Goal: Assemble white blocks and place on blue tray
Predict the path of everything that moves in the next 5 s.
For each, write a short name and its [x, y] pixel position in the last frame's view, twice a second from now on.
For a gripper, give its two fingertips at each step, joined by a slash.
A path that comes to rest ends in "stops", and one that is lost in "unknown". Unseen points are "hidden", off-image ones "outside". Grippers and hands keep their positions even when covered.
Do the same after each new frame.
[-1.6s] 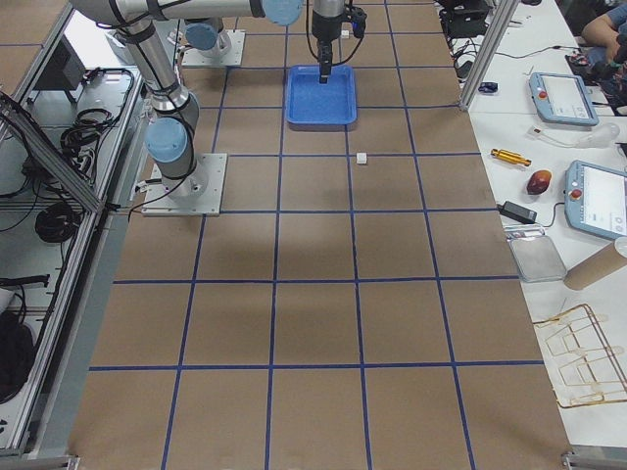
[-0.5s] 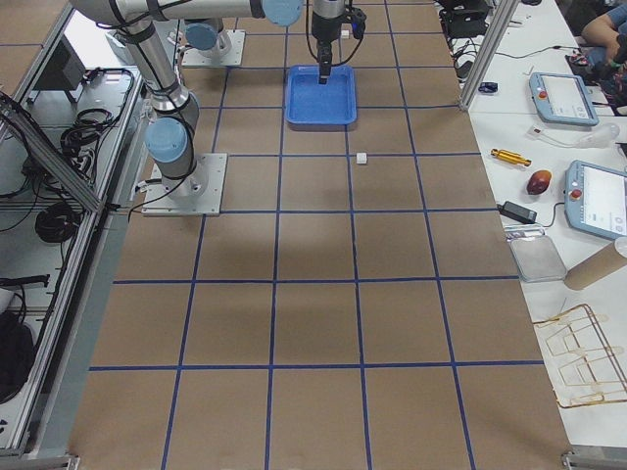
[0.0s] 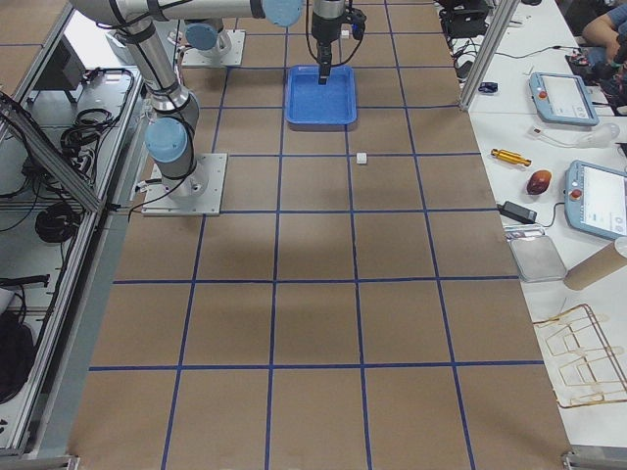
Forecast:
robot's left gripper: outside outside outside [352, 5]/[354, 16] [352, 17]/[352, 28] [349, 25]/[349, 35] [346, 30]/[345, 40] [346, 32]/[345, 40] [346, 35]/[345, 40] [347, 34]/[347, 38] [351, 33]/[351, 37]
robot's right gripper: [321, 65]/[322, 84] [321, 65]/[322, 84] [321, 65]/[322, 85] [322, 68]/[325, 88] [336, 86]/[346, 110] [353, 106]/[370, 127] [361, 129]/[382, 147] [358, 141]/[380, 157] [357, 152]/[379, 166] [355, 150]/[378, 161] [354, 151]/[380, 155]

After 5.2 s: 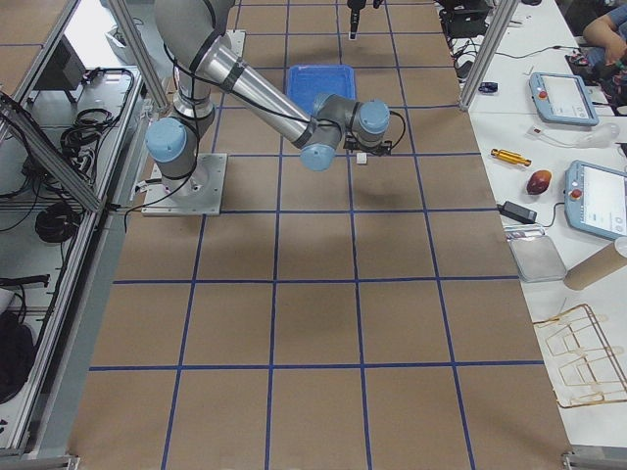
small white block: [353, 35] [349, 56] [338, 69] [326, 80] [324, 84] [321, 88] [319, 90] stops
robot's left gripper: [353, 37]/[353, 41] [350, 56]/[350, 60] [333, 75]/[332, 80] [326, 80]/[326, 85] [325, 83]/[325, 88] [321, 86]/[322, 91] [319, 88]/[319, 94] [318, 89]/[318, 95] [318, 85]/[318, 96] [327, 71]/[328, 83] [337, 30]/[339, 42]
robot's right gripper: [354, 151]/[379, 154] [353, 155]/[379, 160] [352, 162]/[377, 167] [351, 167]/[376, 169] [350, 168]/[375, 168] [350, 164]/[375, 164] [350, 161]/[372, 161] [350, 160]/[371, 160] [351, 161]/[369, 161] [356, 161]/[365, 161] [360, 156]/[370, 155]

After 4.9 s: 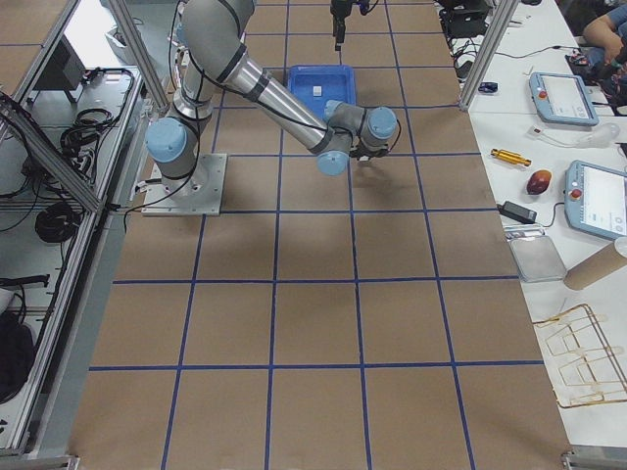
small white block: [362, 157] [364, 136] [358, 114] [347, 103] [336, 101] [326, 99] [320, 101] [318, 99] stops
robot's left gripper: [336, 39]/[338, 52] [335, 12]/[337, 23] [331, 10]/[331, 21] [328, 27]/[328, 38] [323, 45]/[322, 53] [319, 61]/[319, 61] [317, 69]/[317, 69] [321, 77]/[321, 77] [322, 83]/[322, 83] [322, 85]/[322, 85] [319, 87]/[319, 87]
robot's right gripper: [359, 158]/[368, 158] [361, 139]/[371, 138] [353, 115]/[363, 115] [340, 100]/[349, 100] [330, 103]/[338, 103] [322, 102]/[330, 102] [316, 104]/[325, 104] stops

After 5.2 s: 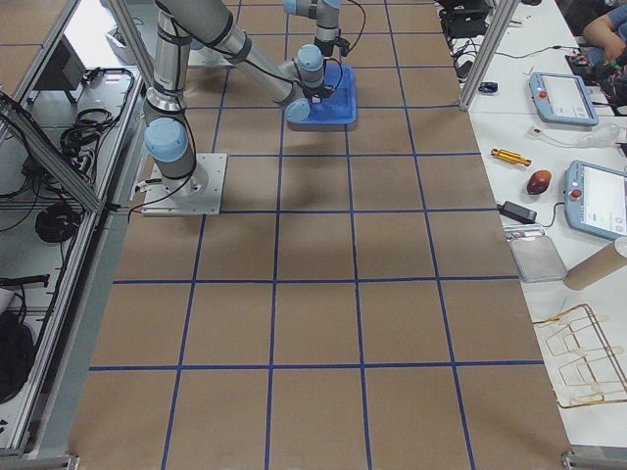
robot's left gripper: [318, 87]/[318, 87] [317, 87]/[317, 87] [317, 87]/[317, 87] [317, 88]/[317, 88] [317, 88]/[317, 88] [317, 87]/[317, 87] [320, 84]/[320, 84] [332, 61]/[332, 61] [342, 15]/[343, 20] outside outside
robot's right gripper: [312, 100]/[321, 100] [311, 100]/[319, 100] [311, 100]/[319, 100] [310, 99]/[318, 100] [306, 98]/[322, 100] [307, 96]/[325, 97] [316, 89]/[336, 94] [331, 82]/[348, 97] [335, 71]/[345, 90] [320, 74]/[324, 92] [322, 79]/[324, 98]

